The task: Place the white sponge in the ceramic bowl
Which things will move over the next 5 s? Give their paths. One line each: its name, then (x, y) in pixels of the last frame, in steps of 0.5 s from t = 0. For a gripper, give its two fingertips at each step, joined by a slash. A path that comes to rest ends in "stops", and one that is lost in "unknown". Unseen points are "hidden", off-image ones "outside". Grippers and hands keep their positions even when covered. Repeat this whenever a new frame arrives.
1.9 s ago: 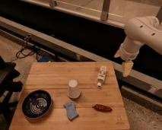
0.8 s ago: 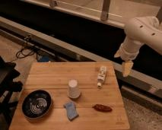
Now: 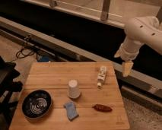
robot's right gripper: (123, 76)/(115, 59) (122, 71)/(117, 62) (123, 70)/(118, 62) (124, 69)/(119, 61) (124, 69)/(120, 60) (126, 71)/(118, 57) (117, 75)/(104, 58) (97, 82)/(79, 65) (89, 83)/(72, 66) (85, 87)/(67, 72) (84, 90)/(66, 76)

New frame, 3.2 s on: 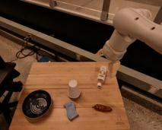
robot's right gripper: (108, 78)/(94, 60) (91, 83)/(74, 66) (90, 86)/(72, 69) (85, 88)/(67, 73) (84, 90)/(66, 77) (81, 92)/(63, 80) (79, 96)/(61, 84) (77, 97)/(60, 86) (76, 99)/(59, 89) (76, 100)/(59, 91) (75, 101)/(59, 92)

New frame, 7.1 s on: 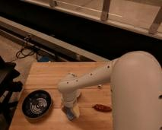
light blue-grey sponge: (71, 111) (71, 111) (71, 111) (72, 112) (72, 112) (73, 113) (73, 114) stops
robot's right gripper: (76, 117)/(61, 108) (76, 116)/(61, 107) (76, 115)/(61, 105) (76, 115)/(62, 105) (78, 116)/(64, 106) (75, 115)/(66, 107) (75, 114)/(65, 106) (74, 110)/(64, 103) (76, 110)/(62, 100) (77, 113)/(62, 104) (79, 113)/(65, 104)

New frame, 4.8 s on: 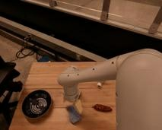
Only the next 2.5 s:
light blue-grey sponge: (74, 114) (74, 114) (74, 114) (74, 114) (76, 116) (78, 118)
robot's right gripper: (79, 113)/(64, 104) (79, 115)/(64, 106) (78, 119)/(66, 111) (74, 117)/(69, 113) (72, 116)/(71, 116) (70, 114)/(69, 114)

